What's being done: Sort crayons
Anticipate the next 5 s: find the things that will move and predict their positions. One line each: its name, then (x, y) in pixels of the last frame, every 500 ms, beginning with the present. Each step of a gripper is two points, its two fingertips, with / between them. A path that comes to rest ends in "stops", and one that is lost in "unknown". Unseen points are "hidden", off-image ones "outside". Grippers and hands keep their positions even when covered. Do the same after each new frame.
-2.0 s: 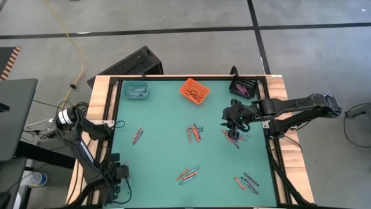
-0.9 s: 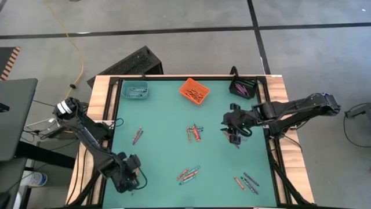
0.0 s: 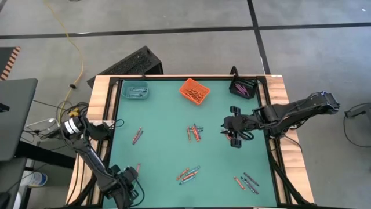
robot's left gripper: (125, 181)/(128, 185) (124, 176)/(127, 180) (126, 179)/(129, 182) (128, 182)/(128, 182) (125, 173)/(125, 173) (139, 143)/(139, 143) (140, 110)/(140, 110) (140, 88)/(140, 88) (136, 90)/(136, 90) (133, 88)/(134, 92) (129, 100)/(130, 104)
robot's right gripper: (221, 133)/(221, 127) (221, 133)/(221, 127) (221, 133)/(221, 127) (221, 133)/(221, 127) (221, 133)/(221, 127) (221, 133)/(221, 128) (222, 147)/(222, 142) (221, 157)/(220, 151) (222, 157)/(221, 151) stops

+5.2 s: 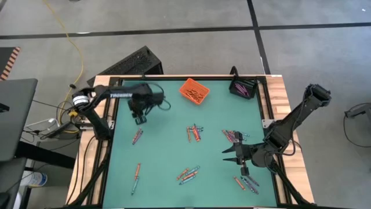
robot's left gripper: (128, 111)/(130, 115) (126, 138)/(127, 143) (135, 169)/(136, 175) (138, 166)/(142, 170) (137, 169)/(140, 172) (136, 167)/(139, 169) (138, 168)/(139, 168) (142, 159)/(143, 159) (145, 127)/(145, 128) (138, 97)/(138, 97) (153, 87)/(153, 87)
robot's right gripper: (224, 160)/(223, 154) (224, 160)/(223, 153) (224, 160)/(223, 154) (224, 160)/(223, 154) (224, 160)/(223, 154) (224, 160)/(223, 154) (224, 160)/(223, 154) (224, 160)/(223, 154) (223, 165)/(222, 159) (220, 178)/(220, 172) (216, 182)/(216, 176)

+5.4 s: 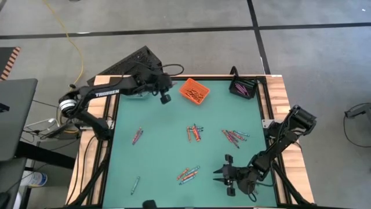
orange crayon: (173, 85) hidden hidden hidden (192, 92) stops
robot's left gripper: (172, 85)/(172, 85) (187, 87)/(187, 87) (194, 87)/(194, 89) (189, 90)/(190, 95) (183, 107)/(182, 113) (175, 126)/(173, 132) (167, 139)/(165, 145) (158, 154)/(156, 161) (148, 169)/(148, 176) (140, 180)/(142, 187) (133, 184)/(136, 189)
robot's right gripper: (214, 179)/(214, 174) (212, 177)/(212, 172) (212, 177)/(212, 171) (212, 177)/(212, 171) (212, 177)/(212, 171) (212, 176)/(212, 171) (210, 174)/(210, 168) (207, 170)/(207, 164) (201, 169)/(200, 163) (198, 171)/(197, 165) (197, 171)/(197, 165)

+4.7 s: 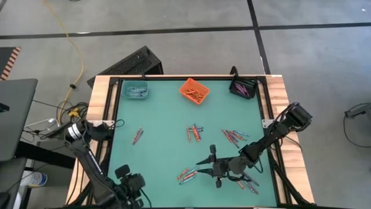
teal crayon: hidden hidden hidden hidden hidden hidden hidden (153, 164) (158, 144) hidden hidden
robot's left gripper: (138, 181)/(140, 187) (133, 185)/(137, 189) (135, 181)/(139, 185) (136, 183)/(139, 185) (140, 184)/(140, 184) (144, 182)/(144, 182) (151, 180)/(151, 180) (155, 165)/(155, 165) (156, 138)/(156, 138) (156, 109)/(156, 109) (147, 92)/(147, 92)
robot's right gripper: (197, 171)/(197, 165) (197, 170)/(196, 165) (197, 170)/(196, 164) (197, 170)/(196, 164) (197, 170)/(196, 164) (197, 170)/(196, 164) (197, 170)/(196, 164) (197, 170)/(196, 164) (199, 172)/(198, 166) (204, 179)/(202, 173) (207, 179)/(206, 173)

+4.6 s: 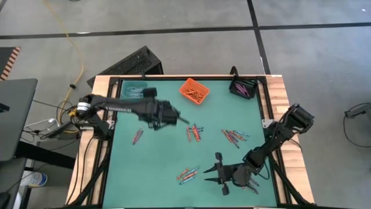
robot's left gripper: (154, 104)/(154, 104) (147, 90)/(147, 90) (139, 87)/(140, 87) (137, 91)/(137, 91) (134, 88)/(135, 92) (135, 95)/(136, 99) (148, 118)/(148, 122) (159, 145)/(159, 149) (170, 172)/(169, 177) (173, 181)/(171, 186) (175, 183)/(173, 188)
robot's right gripper: (205, 179)/(204, 173) (207, 179)/(206, 173) (207, 178)/(206, 173) (206, 177)/(206, 171) (206, 176)/(206, 170) (206, 176)/(206, 170) (206, 176)/(206, 170) (213, 181)/(213, 176) (231, 179)/(232, 173) (240, 181)/(242, 176) (239, 182)/(241, 177)

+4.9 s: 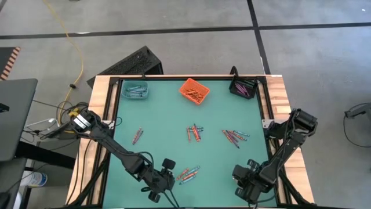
robot's left gripper: (175, 183)/(172, 188) (175, 183)/(173, 188) (175, 183)/(173, 188) (175, 183)/(173, 188) (175, 183)/(173, 188) (175, 183)/(173, 188) (176, 181)/(174, 186) (177, 177)/(176, 182) (175, 175)/(176, 180) (175, 172)/(177, 177) (176, 171)/(177, 176)
robot's right gripper: (239, 181)/(241, 177) (236, 183)/(238, 179) (237, 186)/(239, 181) (237, 187)/(238, 185) (237, 186)/(237, 186) (227, 188)/(227, 188) (208, 168)/(208, 168) (198, 132)/(198, 132) (196, 101)/(196, 101) (194, 90)/(194, 90) (193, 84)/(193, 84)

